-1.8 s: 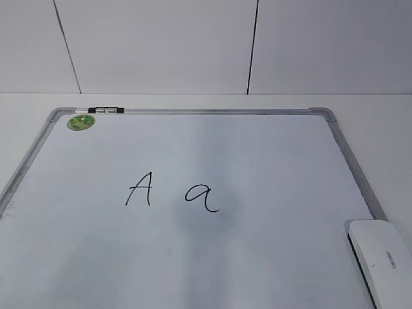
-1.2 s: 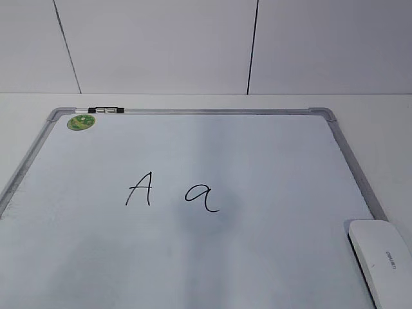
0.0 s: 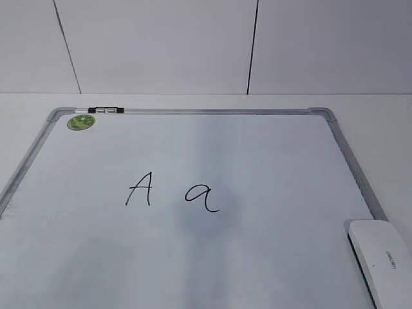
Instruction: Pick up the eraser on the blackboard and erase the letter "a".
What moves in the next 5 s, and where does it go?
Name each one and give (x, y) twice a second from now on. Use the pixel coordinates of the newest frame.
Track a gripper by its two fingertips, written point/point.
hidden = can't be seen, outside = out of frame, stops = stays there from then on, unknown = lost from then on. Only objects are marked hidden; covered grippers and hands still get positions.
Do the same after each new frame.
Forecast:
robot's left gripper: outside outside outside outside outside outside outside outside outside/(2, 130) outside/(7, 138) outside/(6, 137)
robot's right gripper: outside outside outside outside outside outside outside outside outside (396, 204)/outside (393, 230)/outside

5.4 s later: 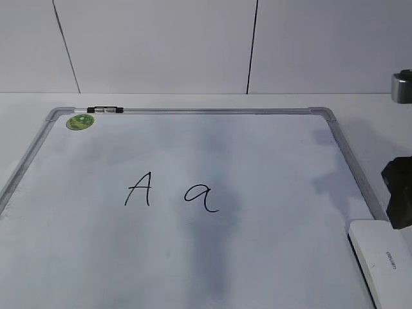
robot's left gripper: outside/(12, 141) outside/(29, 145) (5, 160)/(37, 162) (11, 172)/(42, 174) (8, 169)/(40, 170) (12, 180)/(43, 181) (13, 181)/(44, 182) (14, 181)/(44, 182) (16, 182)/(43, 183) (18, 188)/(41, 188) (23, 189)/(34, 189)
robot's right gripper: (400, 226)/outside (404, 256)/outside (391, 254)/outside (391, 254)/outside (391, 253)/outside (387, 249)/outside stops

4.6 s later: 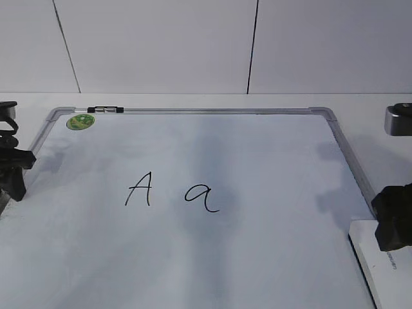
robot's left gripper: (19, 189)/(40, 189) (23, 189)/(33, 189) stops
robot's right gripper: (387, 249)/outside (387, 249)/outside (393, 254)/outside (383, 252)/outside (373, 260)/outside (369, 272)/outside (363, 278)/outside (360, 283)/(411, 275) (364, 282)/(408, 275) stops

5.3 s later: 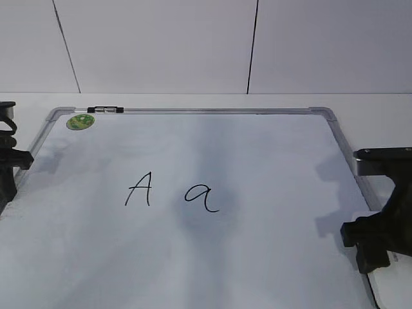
white board eraser: (388, 259) (366, 234) (332, 200) (280, 194) (242, 198) (230, 195) (219, 188) (215, 189) (204, 197) (197, 201) (199, 199)
robot's right gripper: (368, 273)/(410, 268) (344, 245)/(385, 240) (309, 206)/(344, 194) (245, 185)/(278, 171) (218, 200)/(248, 185) (217, 207)/(246, 192) (201, 195)/(229, 181) (197, 197)/(225, 182) (179, 211)/(206, 192) (182, 208)/(208, 189) (200, 195)/(226, 178)

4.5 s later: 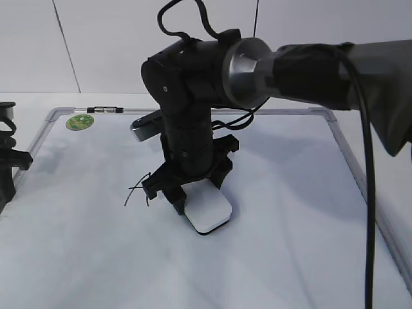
white board eraser: (197, 201) (200, 199) (202, 196) (206, 192) (219, 178) (231, 165) (254, 154) (334, 154) (374, 173) (367, 181) (356, 184)
robot's right gripper: (182, 208)/(209, 189) (201, 194)/(227, 178) (207, 190)/(233, 176) (176, 211)/(204, 192) (174, 212)/(201, 194) (183, 183)/(212, 167) (234, 158)/(265, 146) (317, 159)/(352, 151) (357, 179)/(393, 174) (349, 193)/(384, 187) (334, 185)/(367, 181)

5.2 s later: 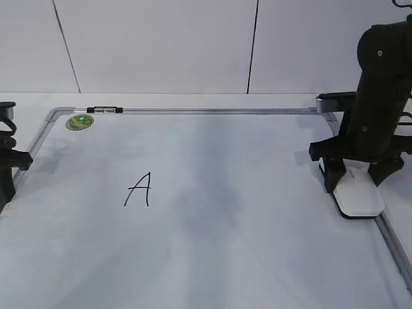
robot's left gripper: (19, 189)/(28, 190) (19, 189)/(27, 190) (19, 189)/(27, 190) (19, 189)/(27, 190) (18, 190)/(27, 190) outside/(29, 180) outside/(24, 137) outside/(0, 91) outside outside outside
robot's right gripper: (333, 191)/(365, 186) (332, 190)/(364, 185) (326, 191)/(361, 187) (337, 189)/(373, 183) (325, 160)/(360, 155) (330, 141)/(367, 136) (340, 118)/(379, 113) (365, 73)/(407, 68) outside outside outside

